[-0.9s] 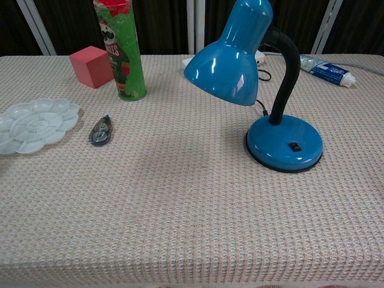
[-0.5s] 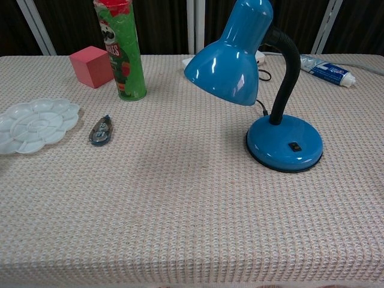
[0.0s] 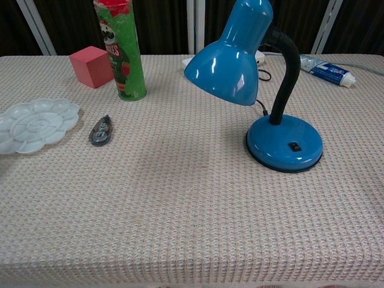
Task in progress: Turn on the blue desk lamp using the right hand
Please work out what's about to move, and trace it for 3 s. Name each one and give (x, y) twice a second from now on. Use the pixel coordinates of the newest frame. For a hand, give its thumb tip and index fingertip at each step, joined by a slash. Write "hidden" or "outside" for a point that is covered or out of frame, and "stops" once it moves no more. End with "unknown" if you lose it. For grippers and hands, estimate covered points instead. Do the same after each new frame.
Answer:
right robot hand: outside (383, 174)/(351, 115) (356, 187)/(315, 133) (339, 197)/(297, 146) (336, 195)/(294, 146) (337, 203)/(293, 149) (357, 168)/(320, 108)

